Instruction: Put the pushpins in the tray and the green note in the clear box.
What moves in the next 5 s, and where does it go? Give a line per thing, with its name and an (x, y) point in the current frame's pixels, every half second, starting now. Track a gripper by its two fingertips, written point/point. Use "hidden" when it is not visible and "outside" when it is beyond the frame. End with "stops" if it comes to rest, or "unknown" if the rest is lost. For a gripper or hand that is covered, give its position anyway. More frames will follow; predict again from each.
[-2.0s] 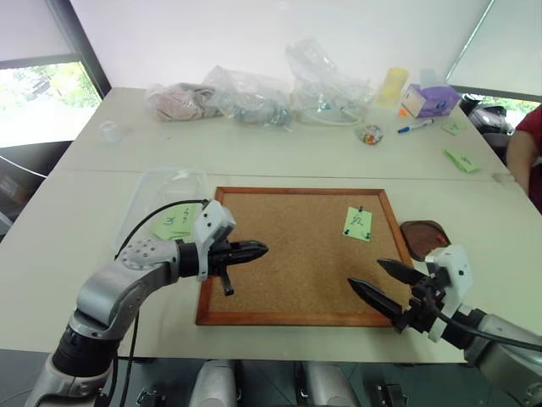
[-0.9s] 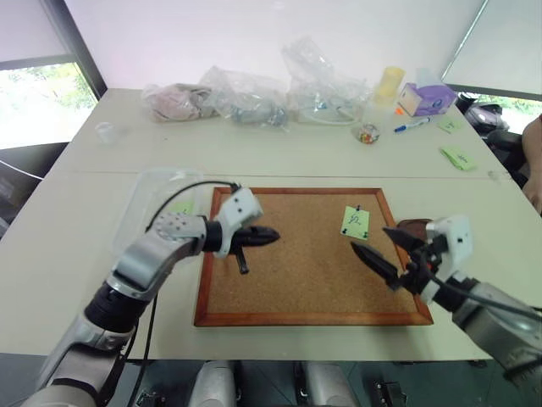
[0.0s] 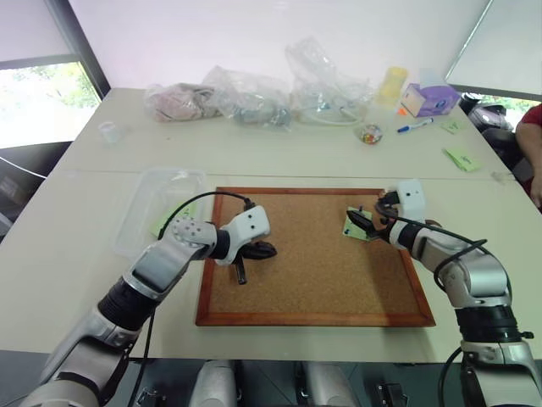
blue pushpin: (361, 209) (361, 209) (360, 209) (369, 201) (406, 198) (429, 231) (429, 240) hidden hidden hidden hidden
green pushpin: (368, 236) (368, 236) (368, 236) (367, 236) (369, 237) (367, 236) (367, 236) (367, 236) (367, 236) (367, 236) (389, 214)
right gripper: (346, 212)/(376, 204) (357, 210)/(365, 208) (358, 209)/(362, 207) (368, 201)/(371, 199) (404, 197)/(408, 196) (426, 230)/(433, 229) (408, 233)/(442, 231) (387, 230)/(420, 227) (357, 236)/(382, 228) (363, 235)/(370, 233) (387, 214)/(391, 212)

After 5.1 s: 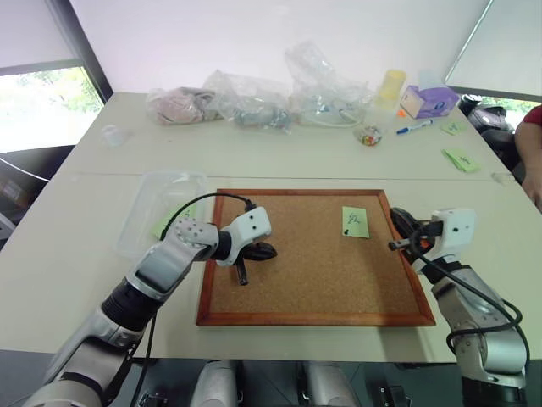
green note: (355, 222) (355, 222) (356, 222) (356, 222) (356, 222) (356, 222) (360, 219) (372, 201) (371, 191) (361, 185) (347, 187)
green pushpin: (393, 211) (431, 228) (427, 236) hidden hidden (425, 238) (424, 237) hidden hidden hidden hidden
dark pushpin: (346, 231) (346, 231) (346, 231) (347, 231) (347, 231) (347, 231) (350, 227) (362, 206) (359, 199) (349, 192) (362, 195)
left gripper: (278, 252)/(277, 254) (277, 252)/(276, 254) (278, 252)/(277, 254) (278, 252)/(277, 254) (279, 252)/(278, 254) (279, 252)/(278, 254) (278, 252)/(277, 254) (290, 235)/(290, 238) (349, 169)/(346, 172) (375, 173)/(366, 177) (357, 179)/(355, 181)
right gripper: (390, 211)/(395, 209) (429, 227)/(434, 226) (423, 233)/(434, 233) (401, 227)/(434, 230) (340, 231)/(370, 223) (337, 231)/(356, 225) (347, 227)/(351, 225) (360, 206)/(364, 203) (357, 199)/(361, 197) (346, 192)/(350, 189) (360, 195)/(364, 193)

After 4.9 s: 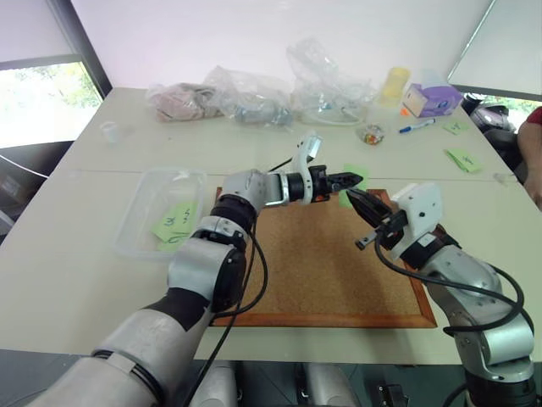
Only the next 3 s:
green note: (353, 187) (322, 191) (335, 190) (322, 192) (259, 203) (196, 213) (148, 219)
dark pushpin: (348, 192) (420, 210) (423, 238) hidden hidden hidden (412, 242)
left gripper: (363, 178)/(361, 181) (332, 182)/(330, 184) (347, 181)/(345, 182) (335, 182)/(333, 184) (276, 190)/(273, 192) (218, 197)/(214, 200) (184, 196)/(174, 198)
right gripper: (346, 192)/(350, 189) (418, 209)/(422, 208) (418, 237)/(428, 235) (397, 235)/(431, 230) (351, 239)/(381, 224) (306, 244)/(331, 219) (281, 247)/(304, 216)

